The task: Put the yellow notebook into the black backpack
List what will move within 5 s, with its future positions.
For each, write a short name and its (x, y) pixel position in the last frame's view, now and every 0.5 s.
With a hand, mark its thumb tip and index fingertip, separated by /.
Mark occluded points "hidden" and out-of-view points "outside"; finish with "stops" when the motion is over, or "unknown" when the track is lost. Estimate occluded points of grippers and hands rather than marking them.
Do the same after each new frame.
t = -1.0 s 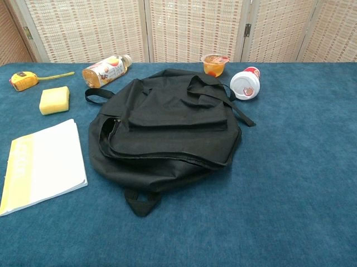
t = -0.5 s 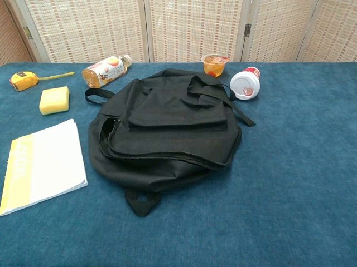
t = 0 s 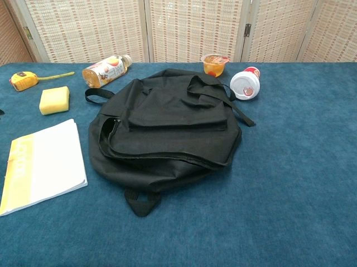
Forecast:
yellow and white notebook: (45, 166) (45, 166) (45, 165) (47, 165) (54, 163) (68, 154) (77, 146) (79, 143) (78, 142) (64, 138) (45, 120)
black backpack: (165, 130) (165, 130) (165, 130) (165, 130) (166, 130) (168, 129) stops
left robot hand: (0, 170)/(4, 113) (1, 183)/(19, 134) (6, 186)/(28, 140) (15, 183)/(33, 141) (25, 179)/(39, 142) (40, 165)/(52, 136) (53, 157)/(65, 133) (56, 153)/(56, 141) (54, 151)/(51, 146) (31, 144)/(29, 137) (4, 120)/(7, 103)

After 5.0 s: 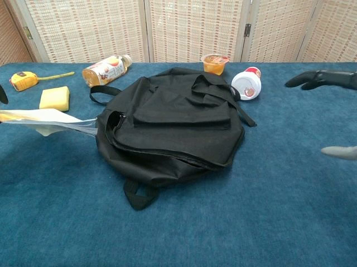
yellow and white notebook: (45, 120) (41, 107) (40, 105) (39, 102) (52, 108) (83, 116) (142, 125) (174, 127) (167, 120) (152, 116) (163, 120)
black backpack: (170, 127) (169, 127) (169, 127) (168, 127) (167, 127) (165, 123) (163, 118) (160, 113) (158, 110) (155, 110) (155, 110)
left robot hand: (4, 120)/(7, 103) (1, 108)/(1, 93) (0, 105)/(0, 91) (0, 103)/(0, 89) (0, 107)/(1, 94) (21, 118)/(26, 101) (81, 124)/(83, 106) (123, 123)/(124, 110) (133, 116)/(133, 108) (126, 118)/(126, 111) (146, 130)/(144, 125)
right robot hand: (322, 150)/(286, 85) (228, 161)/(201, 115) (193, 162)/(175, 130) (184, 145)/(179, 131) (173, 108)/(175, 100) (162, 76)/(166, 65) (153, 59)/(160, 45) (146, 49)/(153, 36) (139, 44)/(147, 30) (137, 48)/(143, 33) (134, 48)/(142, 33)

